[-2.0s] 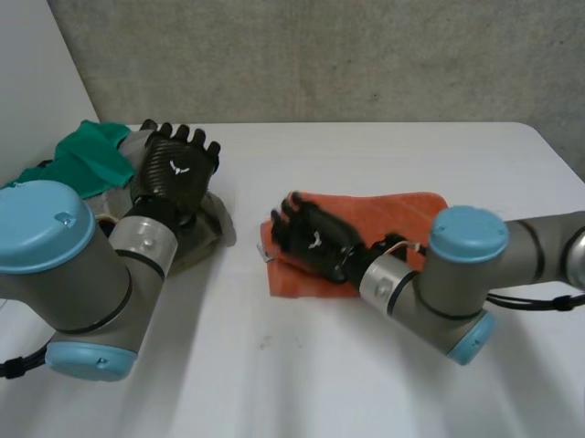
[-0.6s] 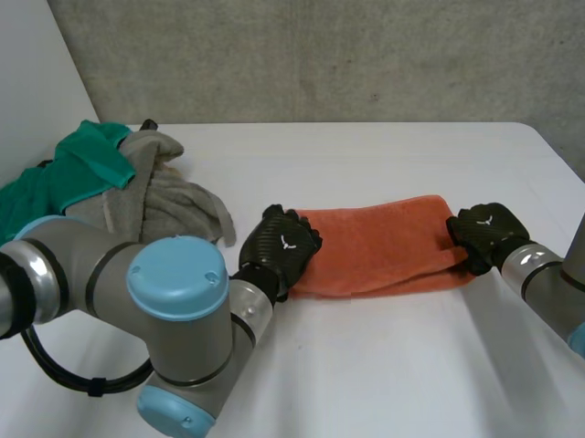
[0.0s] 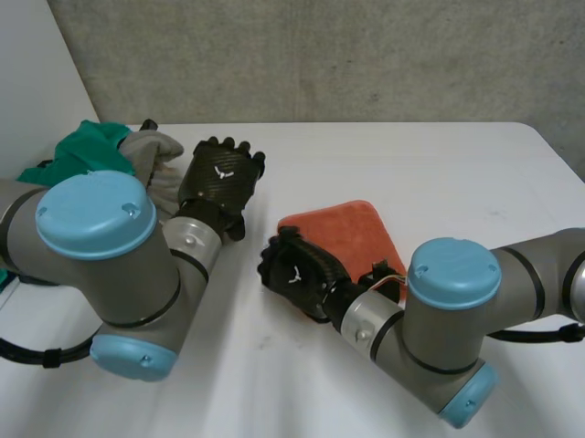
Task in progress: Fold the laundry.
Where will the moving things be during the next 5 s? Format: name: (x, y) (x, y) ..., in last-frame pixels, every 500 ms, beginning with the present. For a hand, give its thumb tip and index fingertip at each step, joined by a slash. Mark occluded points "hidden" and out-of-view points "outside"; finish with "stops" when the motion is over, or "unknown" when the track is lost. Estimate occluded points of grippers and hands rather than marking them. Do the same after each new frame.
orange towel: (342, 258) (346, 259) (343, 261) (339, 262) (351, 258) (423, 232) (496, 205) (554, 184) stops
grey towel: (154, 208) (154, 208) (154, 208) (154, 208) (154, 208) (154, 208) (154, 208) (154, 208) (154, 208) (154, 208) (234, 151)
black garment: (82, 214) (82, 214) (82, 214) (82, 214) (82, 214) (82, 214) (82, 214) (82, 214) (82, 214) (82, 214) (96, 228)
left robot hand: (237, 235)/(261, 157) (313, 244)/(335, 164) (308, 257)/(343, 178) (303, 270)/(350, 192) (299, 281)/(354, 203) (294, 283)/(349, 205) (290, 284)/(344, 207) (275, 269)/(325, 190) (220, 185)/(253, 95) (141, 196)/(154, 149) (220, 135)/(229, 95)
right robot hand: (286, 293)/(262, 271) (391, 252)/(371, 176) (384, 271)/(367, 199) (377, 291)/(363, 221) (372, 307)/(360, 239) outside outside outside outside (450, 195)/(409, 122) (458, 235)/(423, 164)

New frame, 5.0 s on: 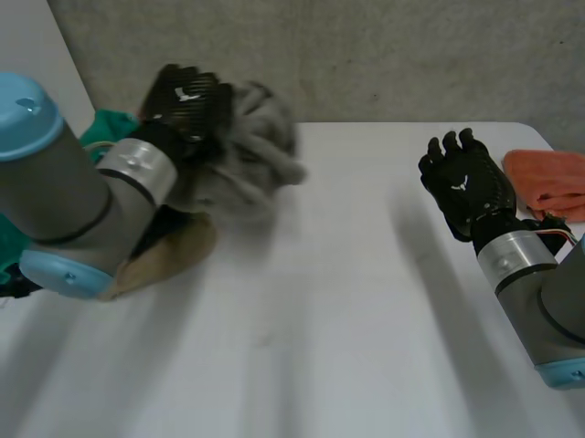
grey towel: (234, 151) (384, 312) (384, 312) (384, 312) (384, 312) (384, 312) (384, 309) (375, 298) (361, 284) (350, 273) (344, 267)
tan shorts: (159, 246) (163, 240) (155, 218) (111, 195) (121, 215) (142, 237) stops
green shirt: (69, 183) (91, 198) (82, 184) (34, 162) (21, 168) (32, 179) stops
black garment: (96, 228) (90, 217) (77, 213) (66, 182) (74, 194) (82, 214) stops
left robot hand: (220, 135)/(229, 95) (236, 205)/(261, 116) (193, 225)/(208, 180) (112, 214)/(119, 187) (135, 196)/(150, 151) (265, 250)/(302, 191) (334, 267)/(364, 227) (325, 229)/(342, 201) (296, 188)/(312, 157) (276, 166)/(292, 132) (271, 170)/(286, 136)
right robot hand: (458, 235)/(423, 164) (470, 240)/(441, 161) (457, 260)/(425, 181) (450, 270)/(416, 191) (452, 266)/(418, 187) (464, 301)/(427, 220) (471, 338)/(433, 256) (445, 362)/(410, 277) (403, 391)/(369, 300) (379, 394)/(349, 308) (383, 359)/(358, 294)

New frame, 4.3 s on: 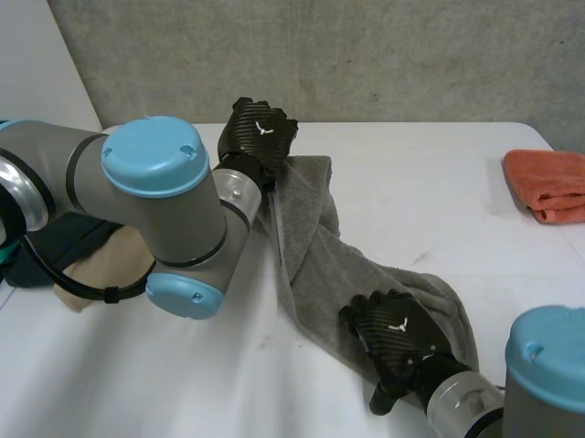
grey towel: (352, 276) (346, 269) (341, 263) (335, 256) (338, 207) (340, 159) (335, 240) (334, 253) (334, 253) (334, 253) (340, 229)
left robot hand: (279, 164)/(294, 130) (273, 169)/(288, 135) (267, 173)/(282, 139) (261, 177)/(276, 143) (249, 179)/(263, 143) (236, 180)/(250, 142) (226, 252)/(252, 194) (202, 281)/(244, 235) (211, 275)/(248, 240) (229, 261)/(255, 234) (215, 220)/(235, 194)
right robot hand: (378, 408)/(345, 314) (382, 373)/(354, 300) (386, 339)/(364, 285) (390, 304)/(374, 271) (422, 231)/(410, 197) (454, 159)/(445, 123) (458, 256)/(444, 220) (467, 271)/(453, 235) (468, 272)/(453, 237) (467, 273)/(452, 240) (484, 214)/(472, 182)

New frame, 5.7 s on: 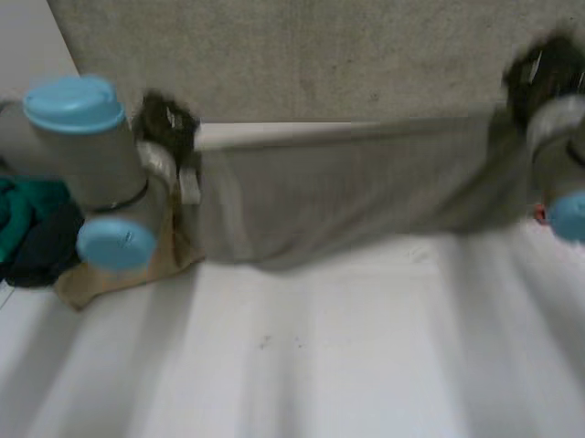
grey towel: (352, 187) (342, 123) (348, 236) (353, 259) (370, 249) (367, 248) (384, 253) (430, 268) (364, 266) (384, 266) (349, 271)
left robot hand: (186, 153)/(197, 126) (163, 109)/(173, 74) (170, 262)/(183, 238) (191, 227)/(202, 200) (209, 192)/(229, 151) (221, 224)/(242, 184) (222, 246)/(246, 199) (207, 254)/(239, 187) (211, 247)/(243, 172) (284, 255)/(317, 185) (286, 248)/(316, 169)
right robot hand: (514, 111)/(507, 79) (501, 113)/(493, 79) (492, 273)/(478, 248) (482, 220)/(470, 188) (512, 200)/(495, 131) (530, 256)/(511, 200) (553, 262)/(537, 220) (583, 192)/(580, 164) (314, 257)/(299, 220) (470, 283)/(452, 255) (413, 277)/(393, 221)

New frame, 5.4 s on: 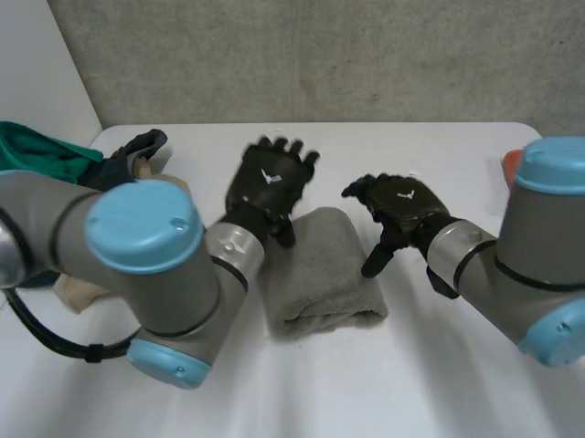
grey towel: (322, 274) (326, 279) (320, 278) (314, 270) (313, 263) (313, 264) (327, 246) (444, 124) (536, 111) (556, 171) (556, 171)
left robot hand: (288, 243)/(314, 156) (286, 310)/(305, 234) (296, 285)/(339, 203) (303, 258)/(366, 168) (302, 258)/(367, 166) (302, 258)/(366, 166) (300, 256)/(364, 165) (291, 245)/(354, 152) (287, 241)/(350, 146) (289, 243)/(354, 145) (254, 216)/(306, 120)
right robot hand: (367, 273)/(345, 193) (369, 300)/(343, 234) (356, 326)/(326, 256) (342, 319)/(314, 259) (338, 295)/(314, 249) (345, 311)/(316, 249) (351, 278)/(328, 229) (467, 141)/(450, 99) (564, 126)/(552, 88) (583, 186)/(578, 152) outside

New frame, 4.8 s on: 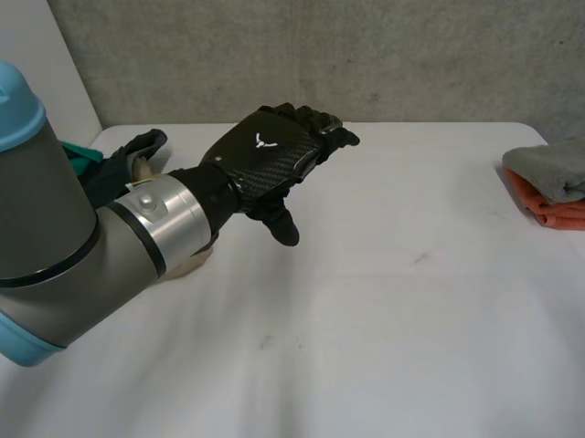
tan shorts: (139, 238) (139, 238) (153, 223) (218, 169) (330, 253) (334, 255) (331, 254) (306, 188) (333, 219) (341, 230) (341, 229)
green shirt: (32, 179) (32, 179) (36, 180) (54, 188) stops
black garment: (82, 214) (82, 214) (91, 219) (112, 238) stops
left robot hand: (292, 242)/(356, 141) (198, 178)/(229, 88) (157, 214)/(170, 185) (197, 119)/(212, 68) (308, 245)/(341, 154) (241, 251)/(275, 167) (259, 231)/(280, 182) (328, 124)/(341, 93) (307, 165)/(350, 79) (295, 199)/(330, 128) (292, 222)/(309, 187)
right robot hand: outside (481, 151)/(458, 52) (443, 276)/(405, 200) (452, 273)/(419, 195) (476, 258)/(453, 176) (432, 298)/(393, 217) (384, 305)/(347, 224) (450, 232)/(429, 143) (502, 206)/(479, 118) (479, 221)/(455, 157) (440, 243)/(416, 207)

